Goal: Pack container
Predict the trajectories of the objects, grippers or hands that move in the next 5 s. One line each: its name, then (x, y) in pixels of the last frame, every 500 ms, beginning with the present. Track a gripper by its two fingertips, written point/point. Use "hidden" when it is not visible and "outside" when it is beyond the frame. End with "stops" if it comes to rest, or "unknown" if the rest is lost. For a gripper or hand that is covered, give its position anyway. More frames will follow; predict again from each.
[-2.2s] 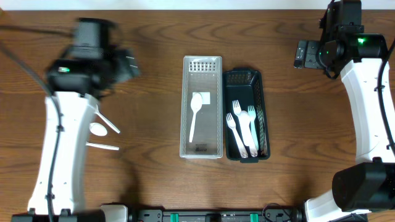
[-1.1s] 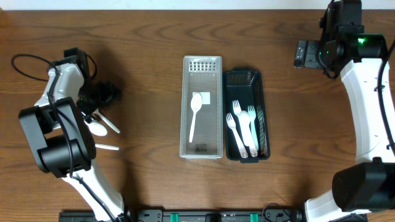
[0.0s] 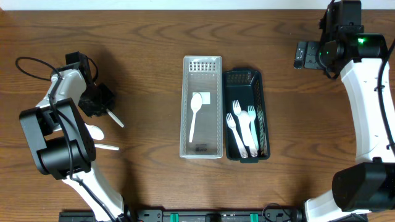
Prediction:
white plastic spoon: (107, 110) (112, 101) (121, 80) (145, 88) (169, 95) (193, 102) stops
white plastic spoon: (87, 126) (87, 126) (87, 126) (87, 126) (87, 126) (87, 126) (87, 126) (87, 126) (87, 126) (88, 125) (93, 120)
robot's left gripper: (106, 111)/(111, 107) (109, 110)/(110, 110) (122, 75)/(123, 75) (195, 87)/(195, 87) (187, 97)/(206, 100) (90, 77)/(124, 65) (56, 121)/(75, 96) (75, 128)/(94, 107) (79, 130)/(97, 110) (87, 124)/(91, 119) (89, 123)/(90, 122)

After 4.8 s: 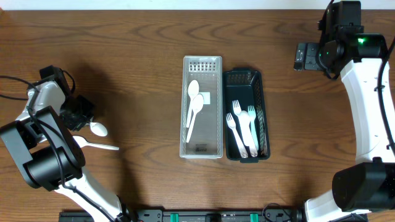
white plastic spoon: (89, 123) (98, 114) (178, 91) (200, 108) (208, 115) stops
white plastic spoon: (91, 144) (91, 144) (91, 144) (91, 144) (91, 144) (91, 144) (91, 144) (91, 144) (92, 139) (99, 115) (140, 101)
robot's left gripper: (89, 122)/(90, 122) (99, 113)/(99, 113) (182, 87)/(182, 86) (192, 101)/(208, 102) (125, 87)/(147, 80) (74, 139)/(76, 110) (90, 156)/(91, 130) (91, 147)/(92, 138) (92, 146)/(93, 144) (93, 124)/(93, 124) (172, 90)/(172, 90)

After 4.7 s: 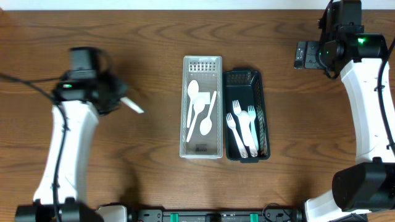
white plastic spoon: (120, 97) (157, 105) (195, 112) (200, 119) stops
robot's left gripper: (118, 92)/(118, 92) (199, 105)/(200, 105) (203, 108)/(204, 108) (192, 102)/(217, 114) (143, 33)/(175, 33) (83, 30)/(117, 23) (87, 66)/(122, 60) (96, 107)/(132, 105) (105, 132)/(138, 130) (107, 149)/(140, 147) (107, 149)/(140, 147)
robot's right gripper: (301, 57)/(336, 60) (301, 57)/(336, 60) (301, 57)/(335, 61) (301, 57)/(335, 61) (292, 31)/(324, 33) (297, 44)/(329, 45) (299, 67)/(334, 68) (282, 118)/(317, 114) (282, 134)/(316, 130) (285, 136)/(319, 132) (301, 127)/(337, 130)

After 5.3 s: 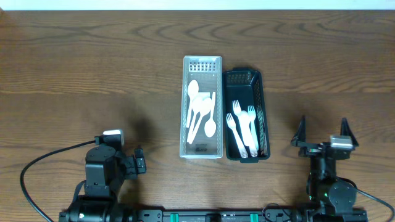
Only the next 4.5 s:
robot's left gripper: (107, 149)/(140, 147) (107, 149)/(140, 147) (107, 149)/(140, 147) (107, 149)/(140, 147) (102, 147)/(135, 146) (103, 124)/(137, 125) stops
robot's right gripper: (304, 116)/(341, 119) (298, 122)/(333, 124) stops

